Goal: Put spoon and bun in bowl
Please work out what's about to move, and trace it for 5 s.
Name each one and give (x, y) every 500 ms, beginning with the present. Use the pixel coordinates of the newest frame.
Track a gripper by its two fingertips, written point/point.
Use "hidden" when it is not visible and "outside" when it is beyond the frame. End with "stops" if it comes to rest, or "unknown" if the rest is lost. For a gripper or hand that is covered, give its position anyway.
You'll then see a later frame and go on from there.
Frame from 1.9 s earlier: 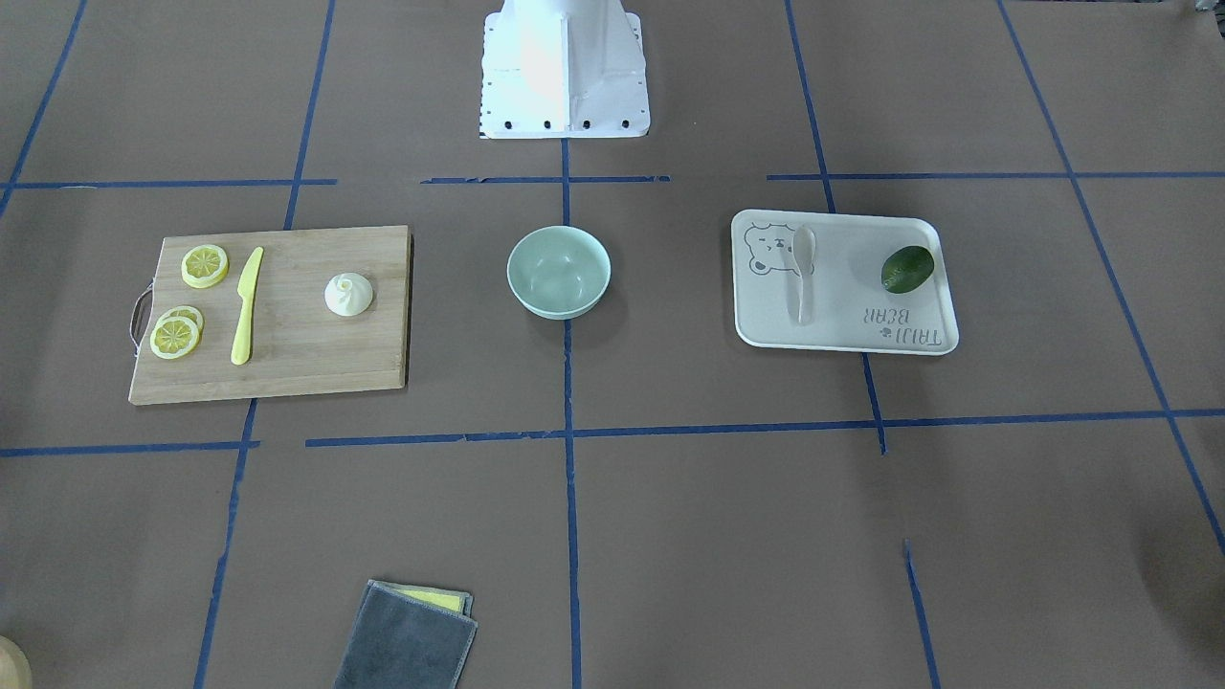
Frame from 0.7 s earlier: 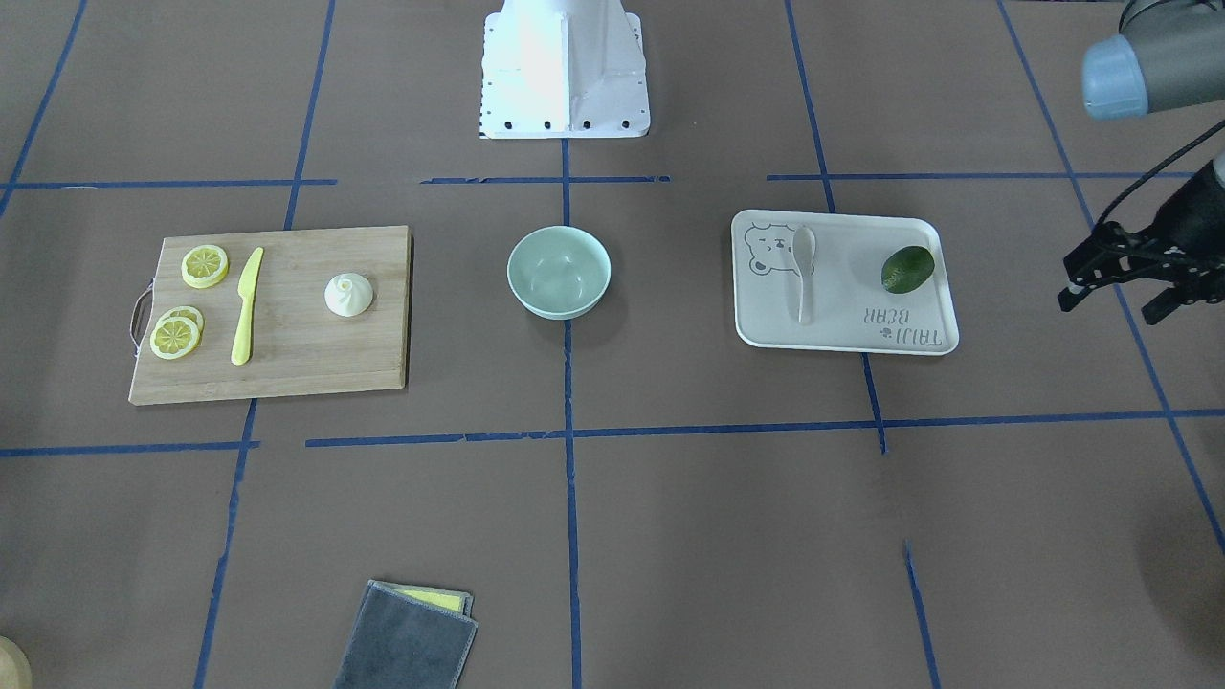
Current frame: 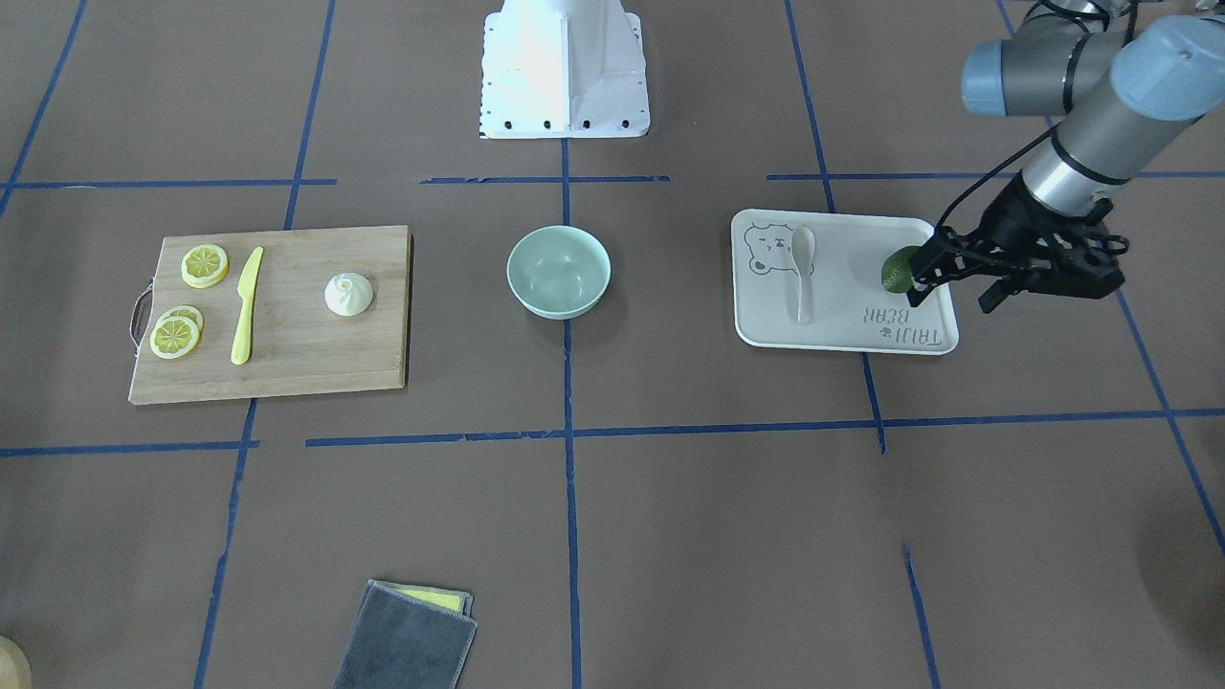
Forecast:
white spoon: (804, 270) (804, 270) (804, 270) (804, 270) (804, 270) (804, 270) (802, 266) (784, 264) (675, 278) (645, 290) (616, 300)
robot's left gripper: (915, 305)/(852, 304) (855, 295)/(800, 296) (832, 290)/(786, 291) (817, 292)/(792, 292) (815, 290)/(789, 291) (808, 290)/(794, 290) (807, 285)/(796, 285) (768, 277)/(757, 277) (686, 299)/(676, 301) (644, 317)/(634, 319) (626, 323)/(616, 326)
robot's right gripper: outside outside outside outside outside outside (4, 361)/outside (176, 361)/(104, 363) (298, 333)/(229, 334) (372, 314)/(305, 316) (379, 302)/(313, 304)

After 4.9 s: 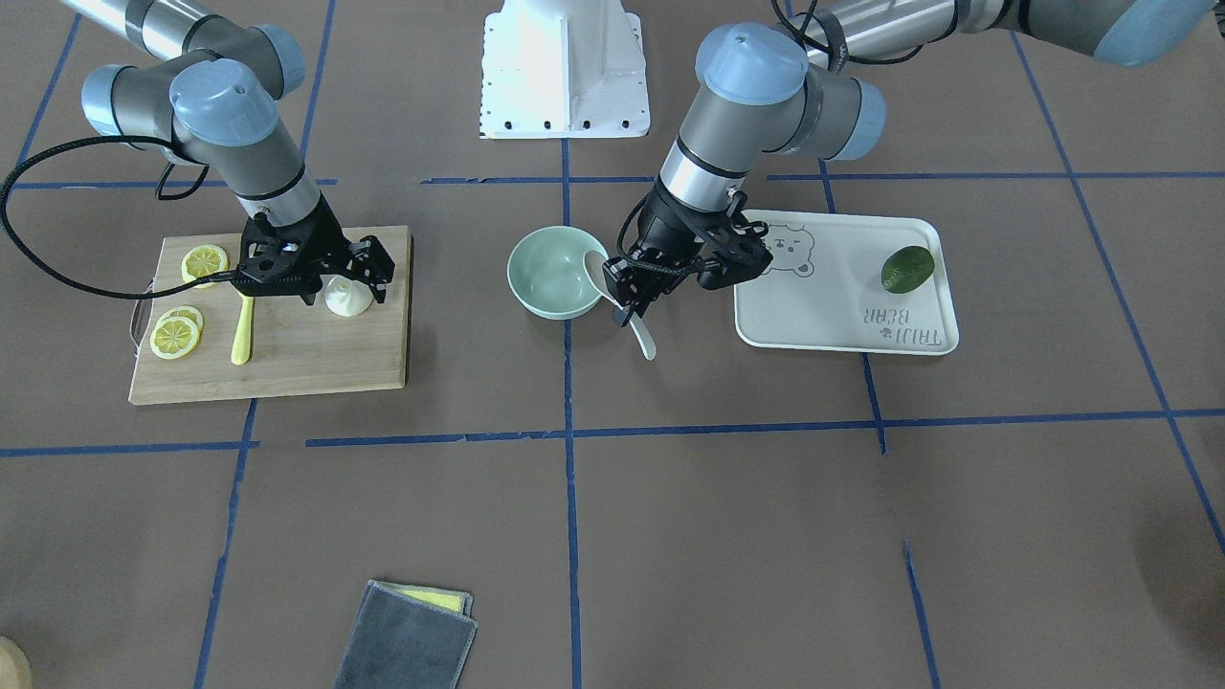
white spoon: (618, 300) (600, 296) (583, 291) (573, 290) stops
white bun: (348, 293) (350, 292) (351, 291) (367, 289) (396, 287) (425, 284) (518, 276) (550, 276) stops
robot's left gripper: (629, 321)/(619, 324) (608, 329)/(598, 332) (586, 311)/(577, 313) (583, 306)/(574, 309) (593, 291)/(558, 298) (651, 268)/(588, 274) (781, 285)/(711, 287) (922, 314)/(842, 311) (1098, 338)/(1007, 330) outside/(1185, 337) outside
robot's right gripper: (378, 303)/(312, 306) (381, 292)/(319, 294) (366, 286)/(332, 286) (363, 285)/(345, 285) (359, 284)/(354, 284) (418, 275)/(413, 276) (535, 265)/(530, 266) (567, 258)/(554, 259) (591, 242)/(529, 252) (555, 221)/(483, 230) (359, 255)/(273, 268)

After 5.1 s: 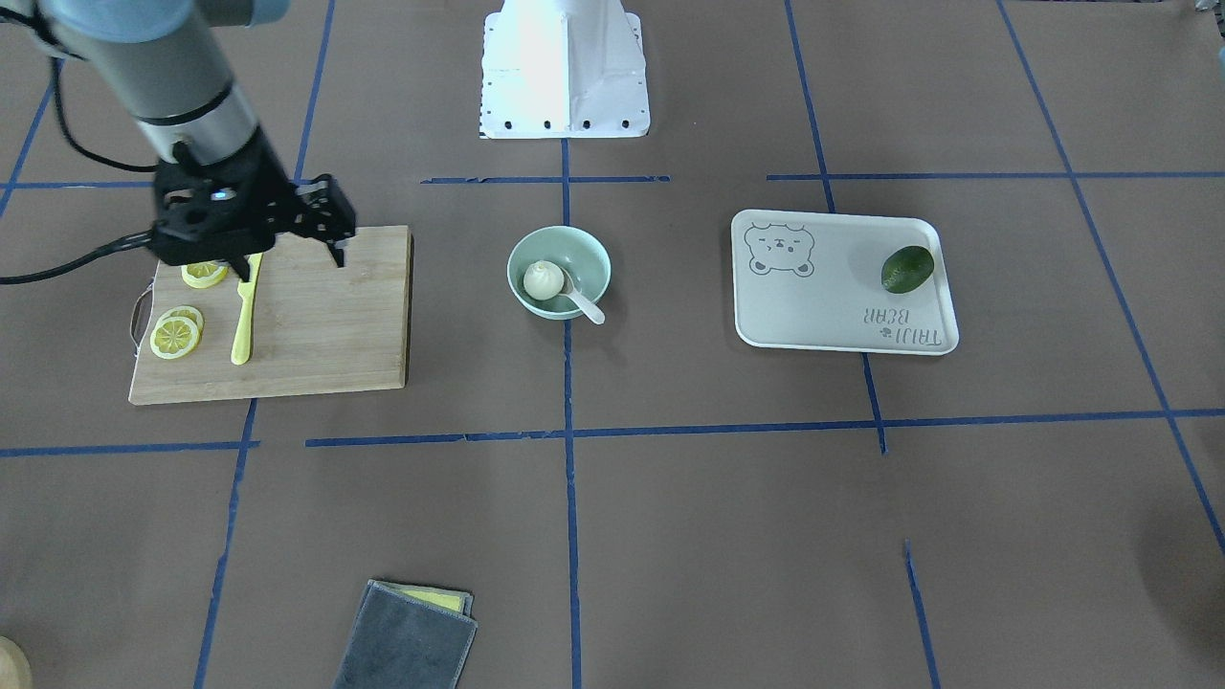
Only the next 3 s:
robot's right gripper: (316, 264)/(228, 278) (25, 299)/outside outside outside outside stops

